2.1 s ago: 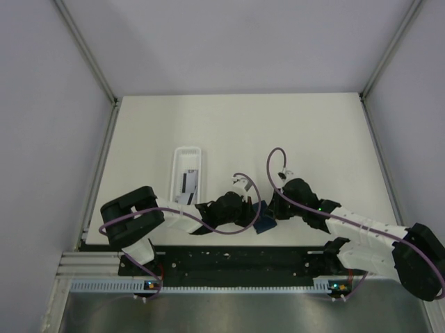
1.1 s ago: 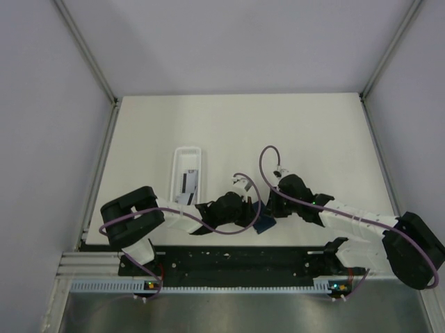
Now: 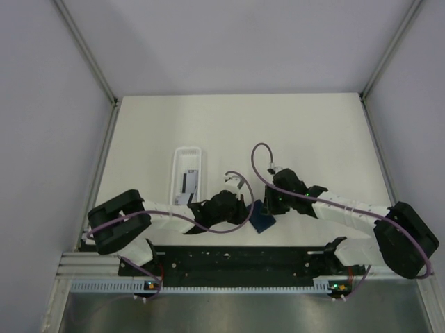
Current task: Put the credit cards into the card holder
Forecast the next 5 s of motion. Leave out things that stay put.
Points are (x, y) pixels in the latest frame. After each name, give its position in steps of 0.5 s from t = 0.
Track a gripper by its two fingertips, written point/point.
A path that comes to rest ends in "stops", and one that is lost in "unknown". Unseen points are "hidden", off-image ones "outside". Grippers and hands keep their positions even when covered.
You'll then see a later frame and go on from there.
robot's right gripper: (262, 211)/(264, 211) (261, 211)/(263, 211) (260, 210)/(262, 210) (260, 210)/(261, 210) (260, 211)/(261, 211) (260, 211)/(261, 211) (259, 210)/(259, 210) (258, 209)/(259, 209) (252, 213)/(261, 211) (260, 201)/(267, 200) (267, 208)/(267, 208)

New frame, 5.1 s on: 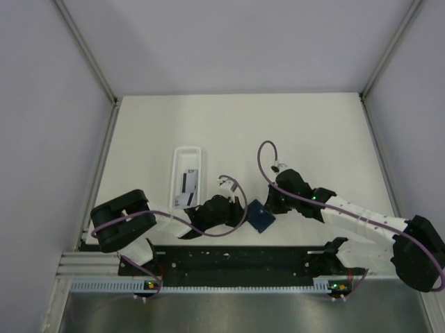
robot's right gripper: (264, 208)/(264, 208) (262, 209)/(262, 209) (262, 210)/(262, 210) (260, 209)/(260, 209) (263, 207)/(263, 207) (262, 208)/(265, 208) (262, 210)/(263, 210) (261, 211)/(262, 211) (261, 212)/(262, 211) (259, 210)/(259, 210) (254, 211)/(254, 211)

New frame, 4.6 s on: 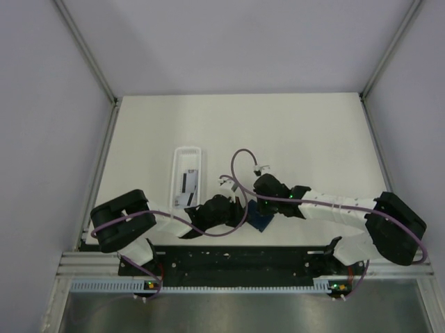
blue card holder: (259, 216) (253, 217) (249, 219) (248, 224) stops
robot's left gripper: (249, 217)/(249, 217) (250, 218)/(250, 218) (248, 219)/(248, 219) (245, 223)/(245, 223) (244, 221)/(244, 221) (235, 221)/(235, 221) stops
robot's right gripper: (259, 211)/(259, 210) (251, 211)/(251, 211) (248, 212)/(248, 212) (249, 218)/(249, 218) (254, 228)/(254, 228) (260, 232)/(261, 232) (268, 233)/(270, 233) (261, 226)/(264, 226) (257, 229)/(259, 228) stops

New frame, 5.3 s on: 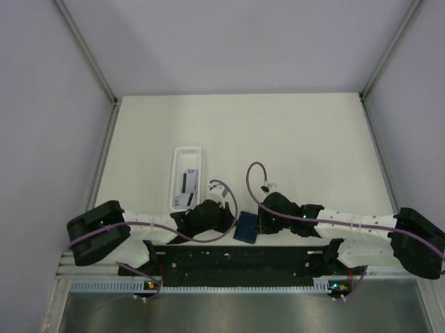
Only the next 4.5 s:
robot's left gripper: (237, 222)/(237, 222) (238, 222)/(238, 222) (238, 222)/(238, 222) (237, 222)/(237, 222) (237, 222)/(237, 222) (237, 222)/(237, 222) (237, 222)/(237, 222) (237, 223)/(237, 223) (223, 211)/(235, 214) (193, 210)/(214, 211)
robot's right gripper: (254, 228)/(257, 228) (252, 227)/(254, 227) (252, 227)/(254, 226) (251, 226)/(253, 226) (251, 227)/(253, 227) (252, 228)/(253, 228) (252, 229)/(252, 229) (254, 213)/(260, 212) (268, 204)/(277, 203) (282, 209)/(299, 215)

